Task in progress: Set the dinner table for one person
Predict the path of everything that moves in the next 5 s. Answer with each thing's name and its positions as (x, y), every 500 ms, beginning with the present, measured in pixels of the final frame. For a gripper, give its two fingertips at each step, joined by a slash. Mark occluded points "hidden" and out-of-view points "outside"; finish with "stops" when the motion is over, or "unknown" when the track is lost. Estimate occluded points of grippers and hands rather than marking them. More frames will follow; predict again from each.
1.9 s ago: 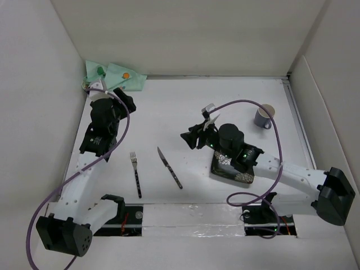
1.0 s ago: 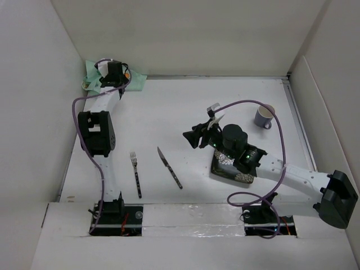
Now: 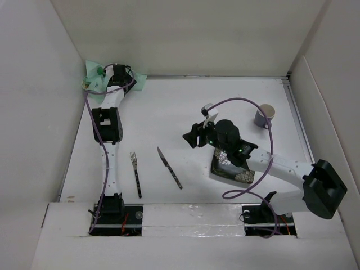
green cartoon-print cloth placemat: (111, 80) (117, 80) (155, 96) (171, 107) (171, 106) (170, 106) (171, 106) (173, 112) (160, 116) (148, 116) (146, 115)
robot's left gripper: (128, 90)/(133, 83) (135, 90)/(136, 89) (150, 69)/(151, 68) (178, 81)/(181, 80) (151, 100)/(163, 96) (147, 122)/(158, 117) (155, 116)/(157, 115) (152, 105)/(154, 104) (135, 84)/(137, 83) (131, 76)/(132, 76) (131, 72)/(132, 71)
robot's right gripper: (183, 135)/(190, 130) (182, 136)/(189, 132) (189, 129)/(190, 128) (185, 121)/(197, 117) (191, 121)/(197, 121) (191, 121)/(201, 120) (192, 118)/(194, 118) (197, 121)/(197, 121) (209, 91)/(209, 91) (174, 132)/(181, 129) (171, 132)/(181, 129)

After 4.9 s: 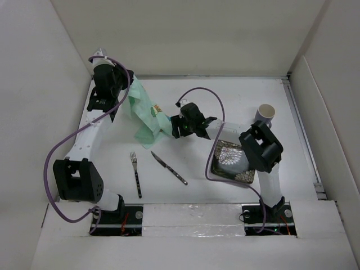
green cartoon-print cloth placemat: (146, 115) (148, 115) (161, 96) (176, 99) (180, 108) (180, 108) (175, 109) stops
robot's left gripper: (131, 72)/(132, 71) (131, 74)/(132, 73) (113, 60)/(114, 59) (111, 90)/(113, 89) (133, 112)/(134, 111) (124, 100)/(126, 99) (108, 113)/(118, 103) (119, 143)/(127, 135) (118, 141)/(123, 135) (119, 134)/(120, 133) (117, 127)/(118, 126)
robot's right gripper: (172, 134)/(182, 131) (171, 132)/(171, 132) (200, 70)/(200, 70) (225, 45)/(225, 45) (217, 94)/(217, 94) (227, 113)/(233, 114) (228, 129)/(234, 131) (224, 126)/(230, 127) (221, 128)/(228, 129) (220, 128)/(227, 129) (220, 124)/(230, 126)

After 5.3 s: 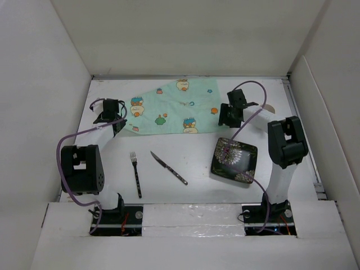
green cartoon-print cloth placemat: (175, 109) (175, 109) (176, 106) (177, 100) (181, 99) (182, 93) (180, 109) (180, 118) (181, 122) (182, 125) (182, 125)
robot's left gripper: (119, 125)/(120, 124) (121, 121)/(122, 120) (122, 115)/(123, 114) (94, 64)/(95, 63) (113, 72)/(114, 71) (113, 73)/(114, 72) (128, 130)/(128, 129) (123, 136)/(124, 134) (124, 141)/(125, 140) (121, 132)/(127, 126) (134, 121)/(140, 121)
robot's right gripper: (220, 125)/(230, 127) (220, 126)/(226, 127) (225, 124)/(225, 124) (260, 68)/(260, 68) (247, 72)/(247, 72) (246, 75)/(246, 75) (236, 122)/(236, 122) (238, 133)/(238, 133) (240, 138)/(240, 138) (245, 131)/(251, 134) (252, 148)/(259, 154)

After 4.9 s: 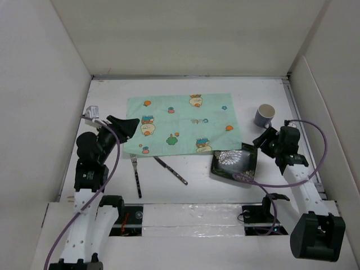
black square floral plate: (234, 160) (234, 160) (233, 160) (251, 148) (252, 137) (234, 122) (192, 120) (180, 119) (179, 123) stops
robot's left gripper: (131, 121)/(137, 119) (138, 127)/(145, 129) (131, 127)/(139, 128) (126, 127)/(135, 128) (126, 126)/(134, 127) (127, 126)/(136, 126) (127, 126)/(137, 124) (123, 126)/(133, 124) (124, 125)/(134, 123) (124, 125)/(133, 123) (125, 124)/(127, 124)
robot's right gripper: (253, 141)/(261, 146) (250, 158)/(257, 164) (251, 158)/(253, 161) (265, 149)/(266, 150) (273, 137)/(273, 137) (256, 117)/(257, 117) (209, 110)/(209, 110) (196, 112)/(196, 112) (194, 116)/(195, 117) (196, 110)/(201, 113) (176, 161)/(181, 157)

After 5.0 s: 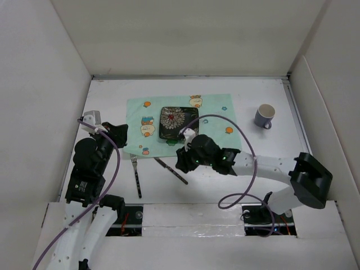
dark-handled knife: (169, 168) (169, 168) (168, 173) (183, 157) (210, 118) (210, 124) stops
dark-handled fork: (136, 174) (136, 174) (136, 174) (136, 174) (136, 174) (136, 174) (136, 174) (136, 174) (136, 174) (136, 174) (151, 176)
robot's left gripper: (125, 125)/(127, 124) (123, 124)/(128, 123) (122, 125)/(127, 124) (118, 125)/(124, 124) (118, 125)/(124, 124) (119, 125)/(127, 123) (126, 140)/(135, 136) (136, 167)/(145, 162) (131, 176)/(140, 172) (134, 173)/(142, 171) (145, 175)/(147, 174)
robot's right gripper: (176, 165)/(182, 160) (176, 177)/(183, 170) (176, 179)/(176, 179) (188, 144)/(188, 144) (212, 127)/(212, 127) (209, 131)/(213, 132) (206, 129)/(208, 130) (210, 131)/(215, 131) (216, 130)/(220, 129) (219, 129)/(224, 128) (221, 128)/(226, 127)

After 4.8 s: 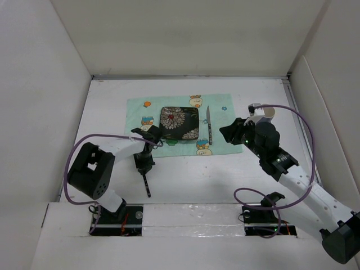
dark-handled fork: (143, 174) (165, 182) (158, 140) (152, 128) (147, 126) stops
purple-grey mug: (264, 116) (264, 116) (264, 116) (264, 116) (264, 116) (264, 116) (264, 116) (264, 116) hidden (265, 115) (258, 106)
robot's left gripper: (142, 173)/(145, 172) (163, 182)/(166, 181) (157, 138)/(160, 137) (149, 126)/(151, 126) (146, 123)/(149, 123) (145, 125)/(150, 125) (135, 100)/(152, 97) (139, 125)/(149, 125) (137, 130)/(148, 132) stops
robot's right gripper: (220, 128)/(225, 127) (219, 129)/(224, 128) (218, 130)/(223, 129) (217, 131)/(222, 130) (214, 133)/(219, 132) (214, 134)/(214, 134) (221, 130)/(221, 130) (233, 111)/(244, 113) (258, 104)/(268, 108) (262, 107)/(263, 107) (248, 91)/(248, 91)

